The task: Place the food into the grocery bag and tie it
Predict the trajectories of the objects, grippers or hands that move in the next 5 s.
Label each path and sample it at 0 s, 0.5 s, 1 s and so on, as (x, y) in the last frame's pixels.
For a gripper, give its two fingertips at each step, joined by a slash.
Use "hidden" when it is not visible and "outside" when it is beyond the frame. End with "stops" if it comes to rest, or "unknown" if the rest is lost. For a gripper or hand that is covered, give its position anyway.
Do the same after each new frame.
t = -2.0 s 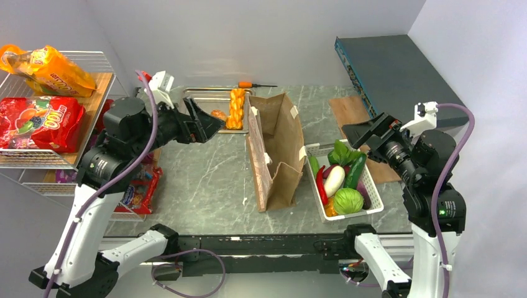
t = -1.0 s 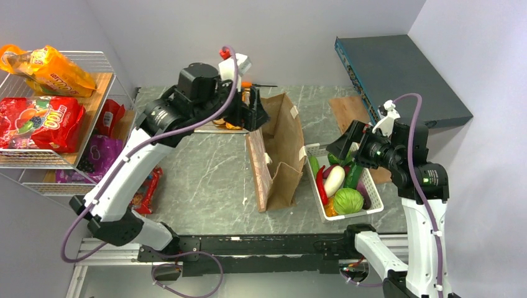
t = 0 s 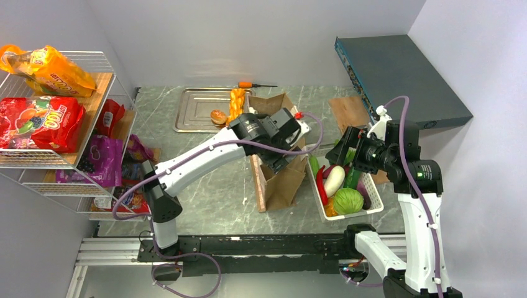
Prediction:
brown grocery bag with white handles: (275, 152) (273, 153) (269, 153) (263, 160) (264, 165) (264, 170) (261, 174) (263, 174) (266, 173) stops
robot's left gripper: (263, 150)/(277, 167) (248, 154)/(261, 173) (247, 164)/(247, 164) (259, 149)/(259, 149) (263, 152)/(263, 152) (263, 159)/(264, 159) (267, 160)/(268, 160) (257, 147)/(278, 165) (264, 122)/(283, 141) (285, 139)/(297, 150) (293, 142)/(304, 148)
robot's right gripper: (327, 155)/(350, 161) (323, 157)/(346, 162) (321, 159)/(344, 163) (321, 157)/(343, 162) (312, 138)/(328, 147) (301, 127)/(311, 141) (281, 136)/(287, 145) (283, 121)/(283, 121) (283, 113)/(283, 114) stops

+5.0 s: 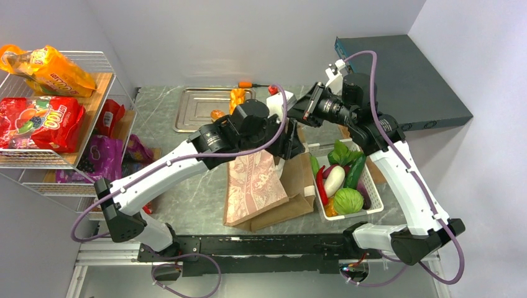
brown grocery bag with white handles: (268, 172) (268, 170) (257, 167) (252, 170) (253, 175) (244, 176) (242, 175) (241, 175) (240, 175) stops
robot's left gripper: (292, 142)/(304, 149) (290, 142)/(291, 142) (263, 141)/(264, 142) (258, 155)/(259, 155) (244, 152)/(245, 152) (237, 151)/(238, 151) (243, 141)/(243, 142) (241, 140)/(242, 140) (237, 139)/(238, 139) stops
robot's right gripper: (283, 111)/(283, 111) (280, 105)/(292, 115) (294, 119)/(315, 126) (307, 137)/(331, 143) (303, 150)/(326, 159) (300, 151)/(323, 157) (303, 148)/(325, 152) (311, 152)/(330, 155) (312, 157)/(328, 158) (313, 160)/(326, 161) (310, 162)/(321, 162)

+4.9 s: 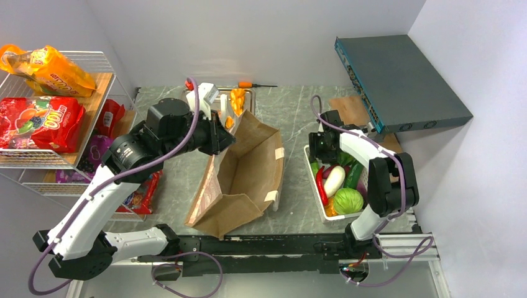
brown grocery bag with white handles: (237, 175) (237, 175) (237, 175) (232, 176) (233, 167) (237, 152) (234, 159) stops
light green bitter gourd: (315, 169) (316, 169) (318, 161) (321, 153) (322, 144) (323, 134) (325, 138) (301, 128) (267, 143) hidden hidden
robot's left gripper: (234, 138)/(234, 138) (234, 138)/(235, 138) (234, 137)/(235, 138) (231, 141)/(232, 141) (236, 136)/(237, 137) (244, 115)/(244, 115) (246, 142)/(247, 142) (246, 135)/(247, 136) stops
robot's right gripper: (311, 162)/(322, 162) (310, 162)/(318, 162) (312, 150)/(320, 150) (316, 139)/(324, 139) (317, 136)/(326, 137) (321, 119)/(329, 120) (324, 123)/(333, 124) (301, 113)/(306, 116) (264, 113)/(276, 121) (261, 115)/(275, 122) (276, 120)/(295, 123)

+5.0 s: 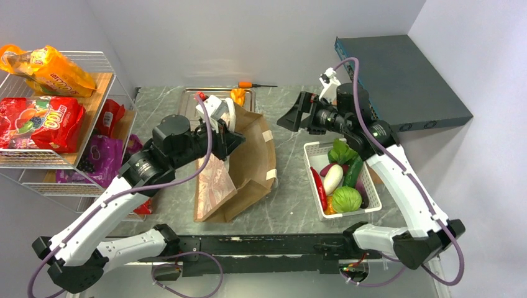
robot's right gripper: (278, 121)/(297, 124) (294, 134)/(317, 135) (307, 140)/(332, 142) (314, 151)/(341, 153) (315, 166)/(341, 168) (309, 161)/(333, 162) (308, 163)/(327, 164) (308, 168)/(321, 168) (311, 171)/(320, 170) (312, 171)/(315, 170) (318, 170)/(318, 170)

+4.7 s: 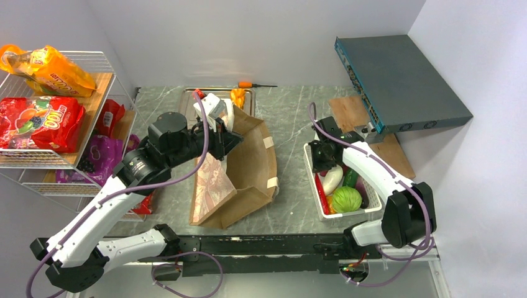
brown grocery bag with white handles: (233, 167) (233, 167) (233, 167) (233, 167) (233, 167) (233, 167) (233, 167) (233, 168) (232, 170) (238, 168) (251, 165)
light green bitter gourd: hidden hidden hidden hidden hidden hidden hidden hidden (219, 165) (231, 163) (257, 160)
red chili pepper: (322, 193) (325, 186) (307, 167) (284, 146) (263, 140) (239, 155) (226, 164) (226, 166) (225, 169) (236, 172) (263, 172)
robot's left gripper: (242, 136)/(242, 137) (243, 137)/(244, 137) (246, 136)/(246, 137) (245, 136)/(246, 137) (242, 136)/(243, 136) (241, 137)/(242, 137) (241, 137)/(241, 137) (239, 137)/(240, 138) (235, 140)/(236, 141) (226, 140)/(229, 142) (187, 146)/(211, 150)
robot's right gripper: (315, 171)/(315, 171) (319, 164)/(319, 164) (322, 136)/(322, 136) (302, 106)/(302, 106) (269, 108)/(269, 108) (248, 117)/(261, 123) (265, 130)/(283, 132) (273, 157)/(285, 159) (269, 162)/(272, 163) (270, 158)/(270, 158) (280, 148)/(280, 148)

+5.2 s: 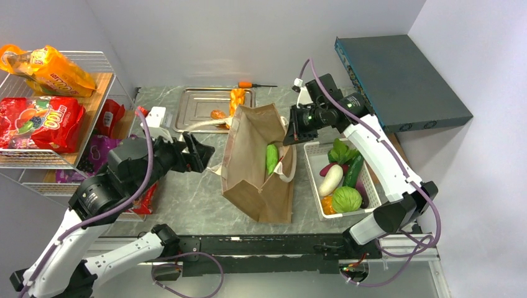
brown grocery bag with white handles: (258, 163) (260, 162) (270, 163) (272, 163) (270, 162) (265, 159) (265, 161) (275, 160) (277, 163) stops
light green bitter gourd: (272, 160) (277, 159) (280, 157) (283, 157) (280, 155) (273, 150) (274, 152) (283, 154) (279, 156) stops
red chili pepper: (278, 171) (283, 170) (288, 167) (291, 165) (288, 165) (283, 165) (284, 165) (293, 166) (293, 171) (296, 172) (297, 173)
robot's left gripper: (188, 143)/(213, 147) (196, 139)/(219, 142) (233, 146)/(250, 149) (229, 152)/(248, 152) (240, 162)/(241, 162) (226, 156)/(226, 156) (223, 159)/(223, 159) (233, 148)/(249, 150) (212, 121)/(235, 120) (213, 113)/(235, 109) (219, 101)/(237, 99)
robot's right gripper: (285, 143)/(285, 143) (290, 144)/(290, 144) (295, 142)/(295, 142) (297, 142)/(297, 142) (298, 141)/(298, 141) (303, 141)/(303, 141) (305, 140)/(305, 140) (306, 138)/(306, 138) (307, 145)/(307, 145) (314, 140)/(314, 140) (314, 139)/(314, 139)

